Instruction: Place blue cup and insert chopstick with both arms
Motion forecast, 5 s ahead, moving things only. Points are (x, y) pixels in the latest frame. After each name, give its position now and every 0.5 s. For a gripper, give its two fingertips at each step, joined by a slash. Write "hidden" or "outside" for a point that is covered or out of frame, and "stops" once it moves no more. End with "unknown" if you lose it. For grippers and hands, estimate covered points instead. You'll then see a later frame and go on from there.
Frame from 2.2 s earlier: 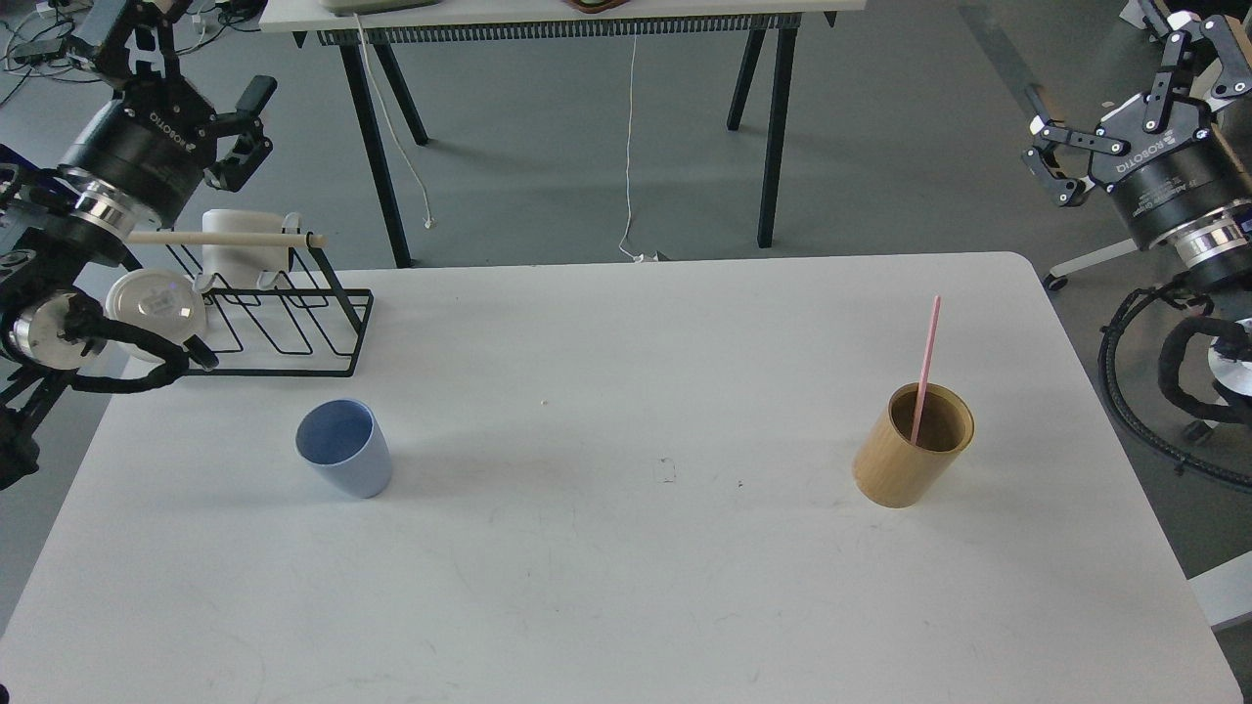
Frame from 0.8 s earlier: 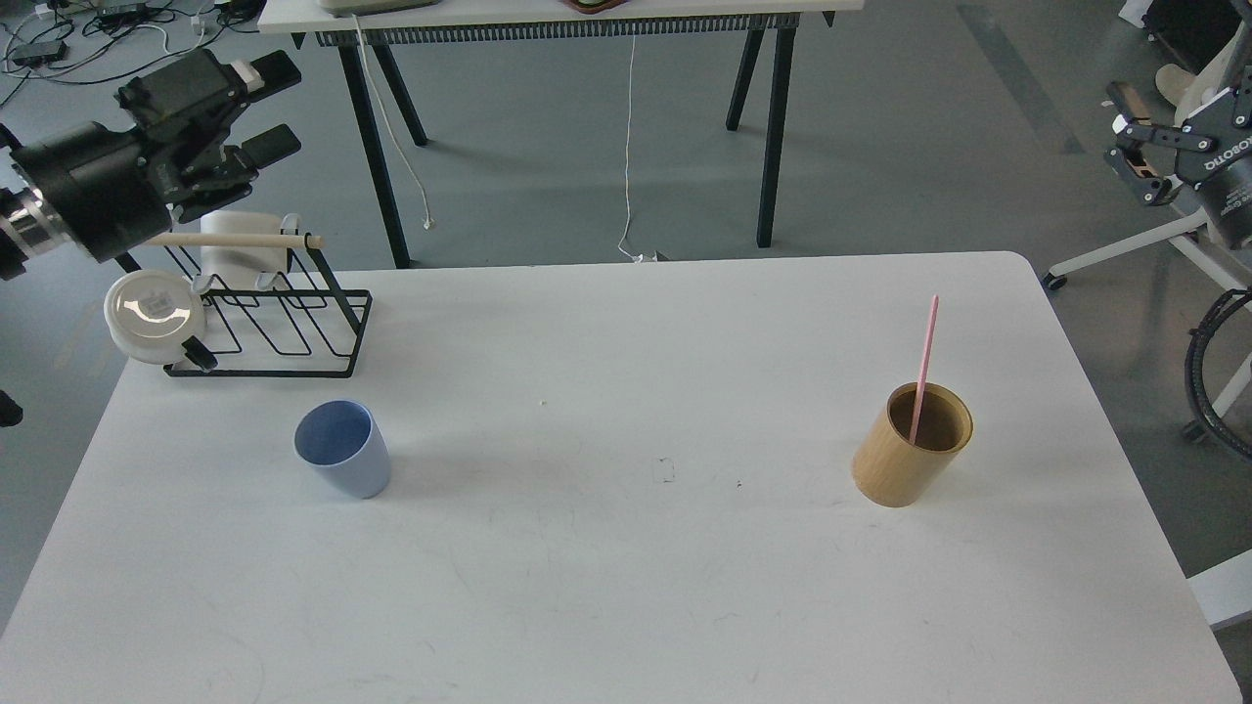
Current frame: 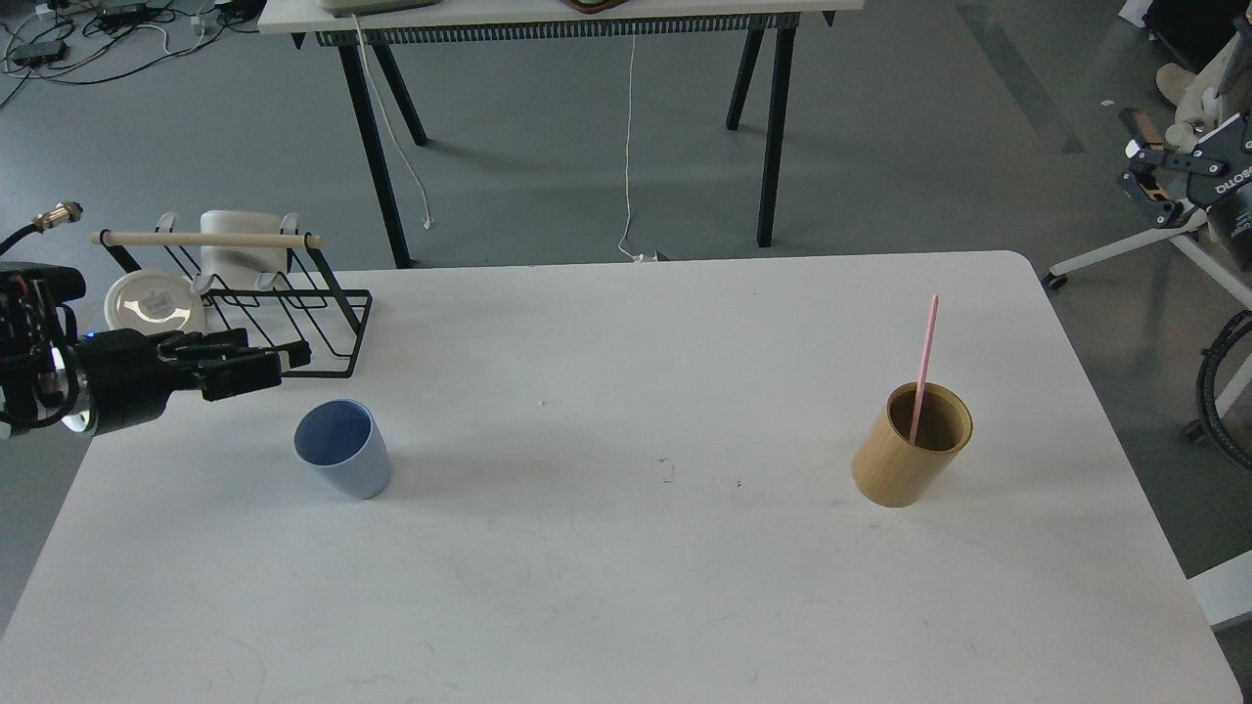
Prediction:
blue cup: (342, 448) (342, 448) (340, 449) (333, 452) (329, 428) (443, 402) (546, 400) (555, 422) (553, 435) (561, 446) (561, 446)
robot's left gripper: (299, 348)/(240, 337) (314, 399)/(256, 386) (314, 420)/(259, 409) (295, 428)/(293, 428) (287, 409)/(287, 409) (393, 321)/(393, 321) (541, 380)/(541, 380) (533, 386)/(533, 386) (545, 410)/(528, 389) (545, 407)/(520, 378) (572, 315)/(531, 308)
robot's right gripper: (1238, 18)/(1132, 104) outside/(1146, 103) outside/(1155, 103) outside/(1160, 114) outside/(1163, 117) outside outside outside outside outside outside

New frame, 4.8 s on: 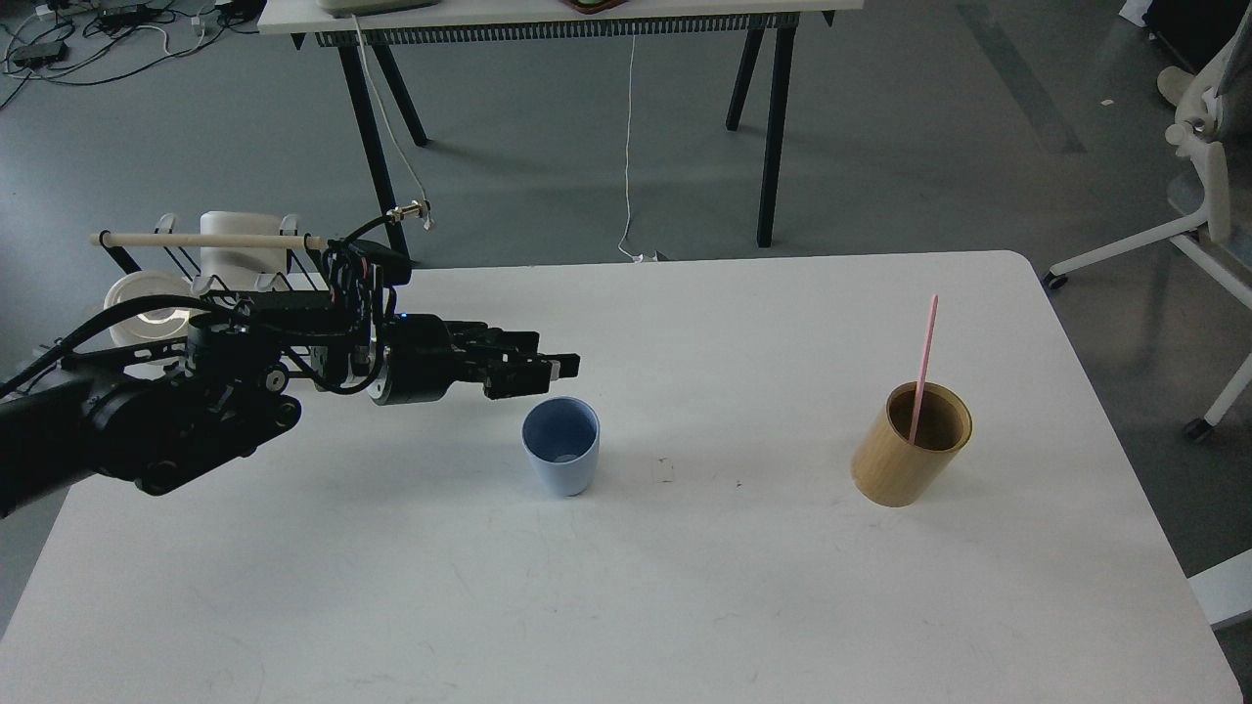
pink chopstick: (921, 389) (921, 389) (921, 389) (920, 389) (915, 388) (909, 388) (916, 358) (937, 244) (749, 213) (580, 305) (555, 315)
robot's left gripper: (569, 374)/(529, 348) (507, 102)/(504, 160) outside/(431, 47) outside/(433, 75) outside/(429, 87) (376, 15)/(421, 100) (380, 17)/(425, 102) (375, 15)/(420, 100) (298, 42)/(342, 122) (275, 51)/(319, 130) (279, 53)/(322, 132)
robot's right gripper: outside outside/(1187, 148) (1047, 236)/(1095, 250) (928, 328)/(979, 316) (902, 323)/(927, 317) (900, 319)/(904, 318) (924, 295)/(925, 295) (956, 157)/(956, 157) (729, 113)/(729, 113) (559, 218)/(559, 218) (520, 236)/(521, 236)

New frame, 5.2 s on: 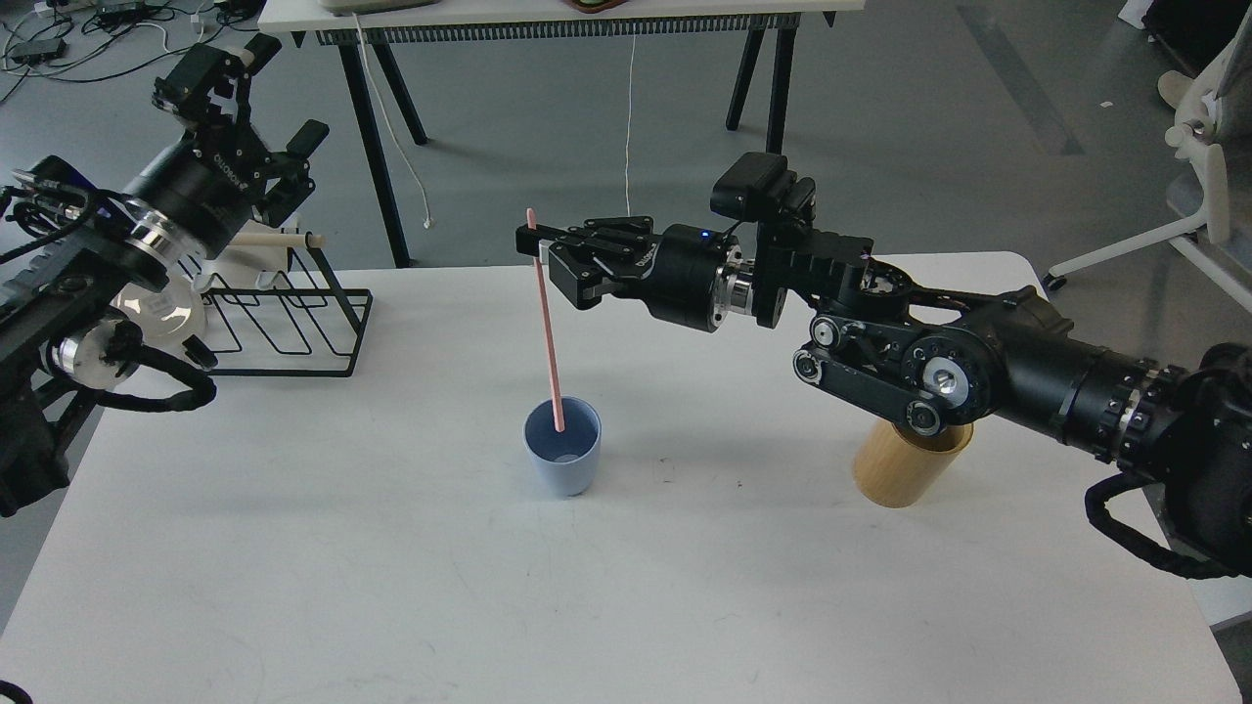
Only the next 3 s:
pink chopstick: (546, 319) (549, 351) (546, 392) (534, 397) stops
robot's left gripper: (279, 54)/(322, 132) (276, 58)/(319, 136) (277, 58)/(320, 137) (286, 58)/(330, 137) (309, 90)/(350, 166) (293, 99)/(336, 174) (305, 95)/(349, 170)
robot's right gripper: (521, 239)/(521, 239) (517, 258)/(526, 252) (502, 279)/(552, 243) (609, 65)/(658, 74) outside/(895, 73) (1011, 44)/(926, 124) (1062, 74)/(970, 141)

